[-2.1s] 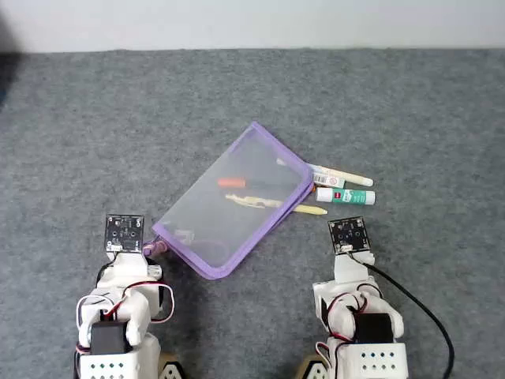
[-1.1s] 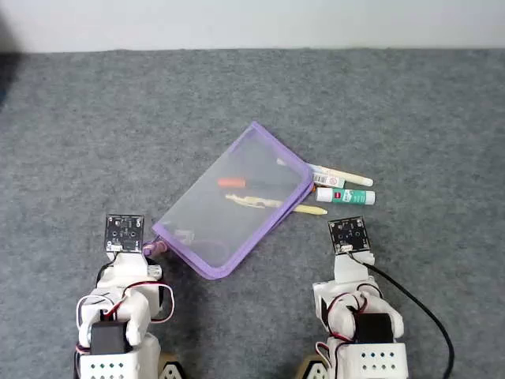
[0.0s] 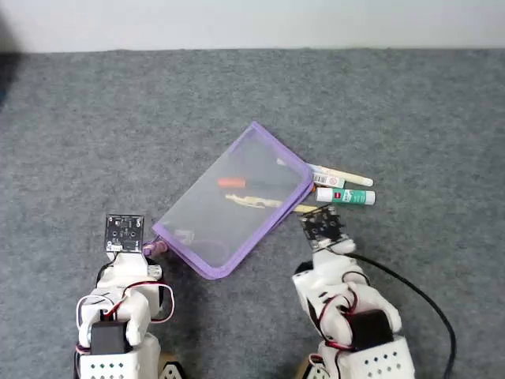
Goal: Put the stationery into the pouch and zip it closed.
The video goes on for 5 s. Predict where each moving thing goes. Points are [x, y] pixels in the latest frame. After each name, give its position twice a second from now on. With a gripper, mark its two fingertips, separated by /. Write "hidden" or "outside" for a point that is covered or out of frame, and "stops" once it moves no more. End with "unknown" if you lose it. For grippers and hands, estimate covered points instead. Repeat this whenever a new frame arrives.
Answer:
purple mesh zipper pouch: [234, 201] [234, 201] [234, 201] [234, 201] [232, 199] [234, 192] [252, 159] [260, 144] [260, 144] [259, 144] [272, 145]
pastel blue and cream marker: [325, 172] [325, 172] [325, 172] [325, 172] [325, 172] [325, 171] [330, 156] [332, 148] stops
orange and black marker: [267, 186] [267, 186] [267, 186] [267, 186] [267, 186] [267, 186] [267, 186] [267, 186] [267, 186] [267, 186] [283, 188]
right gripper: [301, 265]/[323, 258] [270, 254]/[289, 240] [235, 249]/[256, 228] [211, 261]/[229, 240] [204, 261]/[220, 244] [206, 256]/[216, 245] [244, 220]/[253, 212] [238, 200]/[253, 188] [197, 185]/[213, 171] [184, 201]/[194, 190] [222, 217]/[232, 208]

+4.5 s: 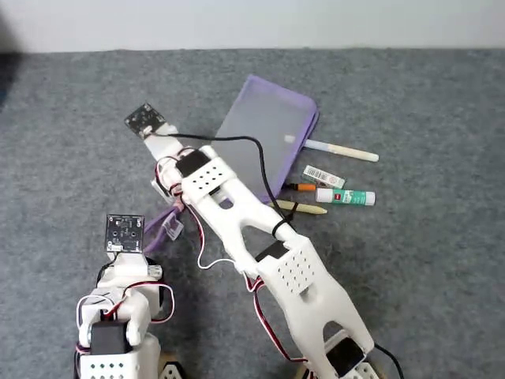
purple mesh zipper pouch: [259, 144] [272, 145] [280, 144] [281, 142] [281, 142] [281, 142] [280, 142] [270, 149] [261, 164] [259, 176] [258, 169]
orange and black marker: [267, 186] [283, 188] [292, 189] stops
right gripper: [184, 201]/[194, 190] [222, 217]/[232, 208] [260, 226]/[269, 216] [275, 226]/[289, 214] [264, 228]/[289, 217] [265, 231]/[286, 220] [269, 232]/[285, 224] [257, 235]/[269, 227] [252, 251]/[264, 242] [259, 271]/[272, 261] [251, 256]/[265, 246]

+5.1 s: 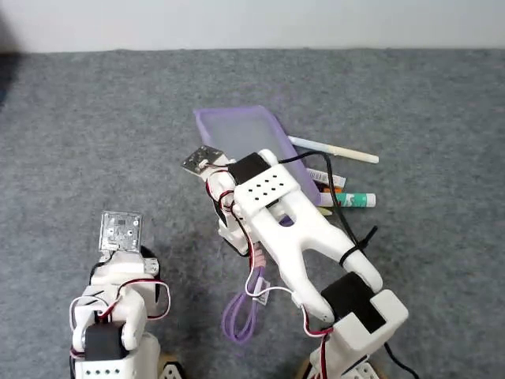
purple mesh zipper pouch: [257, 167] [258, 167] [258, 167] [257, 167] [253, 166] [254, 166] [254, 166] [254, 167] [252, 174] [252, 177] [252, 178]
left gripper: [140, 246]/[144, 246] [145, 234]/[195, 233] [150, 228]/[198, 229] [145, 228]/[191, 227] [155, 225]/[197, 226] [175, 218]/[217, 225] [196, 216]/[236, 231] [196, 215]/[235, 233] [190, 223]/[228, 240] [159, 227]/[198, 234] [129, 230]/[170, 226]
right gripper: [249, 253]/[264, 242] [256, 256]/[270, 246] [256, 259]/[272, 249] [259, 271]/[272, 262] [256, 254]/[265, 247] [254, 240]/[263, 233] [255, 241]/[264, 234] [245, 242]/[255, 234] [234, 250]/[253, 235] [238, 270]/[259, 253] [246, 287]/[265, 272]

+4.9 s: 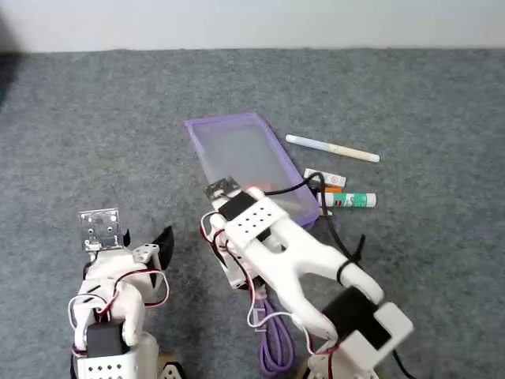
left gripper: [129, 230]/[170, 226] [129, 230]/[170, 226] [128, 228]/[171, 224] [134, 222]/[178, 220] [163, 218]/[207, 223] [174, 217]/[217, 227] [178, 217]/[214, 228] [184, 220]/[210, 229] [192, 224]/[208, 230] [197, 225]/[205, 230] [186, 220]/[193, 225]
right gripper: [245, 287]/[265, 272] [247, 287]/[266, 272] [250, 288]/[263, 278] [241, 264]/[250, 256] [237, 245]/[245, 238] [236, 245]/[245, 237] [236, 257]/[245, 250] [236, 264]/[245, 256] [236, 265]/[245, 257] [237, 263]/[245, 255] [247, 252]/[255, 244]

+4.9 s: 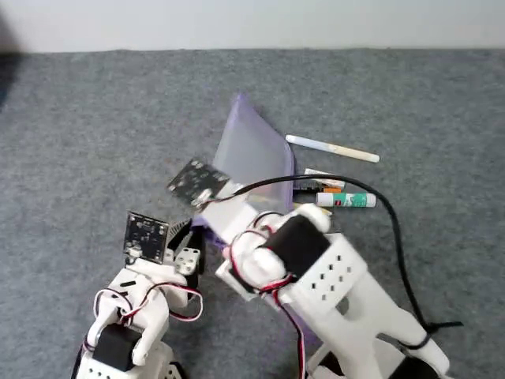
purple mesh zipper pouch: [248, 178] [229, 191] [236, 192] [243, 193] [241, 191] [222, 199] [189, 203] [187, 214] [188, 215] [190, 215] [193, 218]
left gripper: [192, 220]/[200, 226] [161, 220]/[167, 220] [170, 220]/[184, 225] [178, 220]/[200, 229] [182, 218]/[192, 225] [162, 223]/[170, 225] [140, 228]/[146, 233] [134, 229]/[140, 231] [135, 230]/[140, 232] [135, 230]/[140, 232] [136, 232]/[149, 235]
right gripper: [240, 252]/[249, 244] [273, 252]/[282, 244] [281, 251]/[291, 242] [289, 250]/[300, 240] [290, 250]/[301, 239] [282, 226]/[294, 217] [285, 204]/[301, 195] [288, 206]/[304, 197] [302, 224]/[316, 212] [323, 199]/[344, 184] [337, 203]/[349, 182]

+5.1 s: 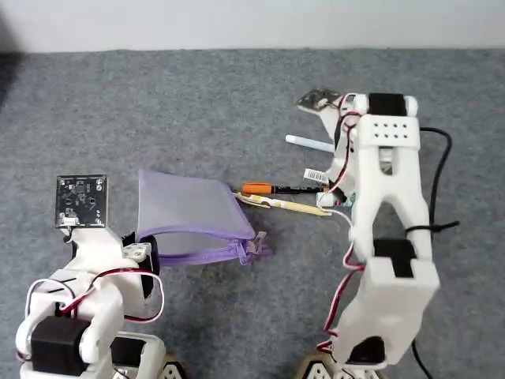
purple mesh zipper pouch: [193, 219] [193, 219] [193, 219] [190, 216] [193, 212] [193, 200] [193, 196] [193, 192] stops
green and white glue stick: [346, 200] [346, 201] hidden [354, 194] [294, 203] [205, 172] hidden hidden hidden [175, 182] [175, 182]
left gripper: [136, 232]/[151, 235] [136, 232]/[151, 235] [136, 232]/[151, 235] [136, 232]/[144, 235] [140, 230]/[149, 233] [144, 205]/[153, 208] [143, 198]/[153, 200] [143, 191]/[152, 193] stops
right gripper: [339, 205]/[349, 182] [339, 212]/[345, 190] [338, 210]/[344, 194] [347, 197]/[358, 186] [281, 210]/[301, 195] [190, 175]/[215, 163] [187, 172]/[211, 159] [184, 169]/[207, 156] [220, 159]/[243, 148] [273, 151]/[297, 143] [298, 172]/[313, 157]

